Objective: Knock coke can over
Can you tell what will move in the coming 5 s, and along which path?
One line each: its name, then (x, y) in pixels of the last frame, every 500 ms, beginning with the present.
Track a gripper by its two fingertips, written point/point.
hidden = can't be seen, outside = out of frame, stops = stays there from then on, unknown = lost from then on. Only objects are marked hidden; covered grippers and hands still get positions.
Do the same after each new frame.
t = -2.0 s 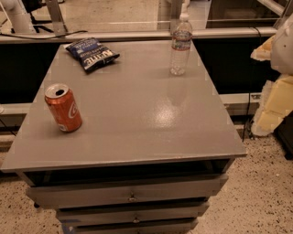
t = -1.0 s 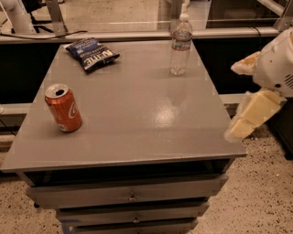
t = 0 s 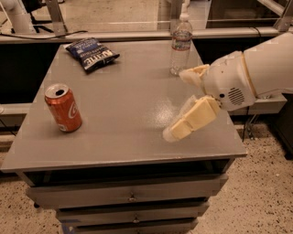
red coke can: (63, 108) (63, 108) (63, 108) (63, 108) (63, 108) (63, 108) (63, 108) (64, 108) (65, 108) (72, 105) (89, 97)
robot gripper: (167, 137)/(180, 74) (164, 138)/(177, 76) (154, 142)/(167, 81) (130, 142)/(146, 83) (106, 141)/(125, 85) (84, 140)/(106, 86) (64, 135)/(92, 84) (60, 128)/(83, 88) (57, 122)/(74, 92) (61, 115)/(74, 92) (81, 108)/(90, 84)

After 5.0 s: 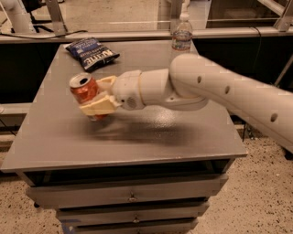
red coke can: (89, 97) (105, 85) (120, 85) (130, 98) (137, 105) (138, 106) (137, 106) (139, 112) (140, 126) stops
robot gripper: (81, 108)/(90, 84) (99, 97)/(105, 73) (116, 99)/(118, 74) (132, 112)/(130, 86) (140, 119)/(136, 93) (140, 121)/(137, 95) (140, 121)/(136, 95) (142, 126)/(138, 92) (146, 138)/(139, 80) (153, 134)/(146, 77) (164, 133)/(161, 73)

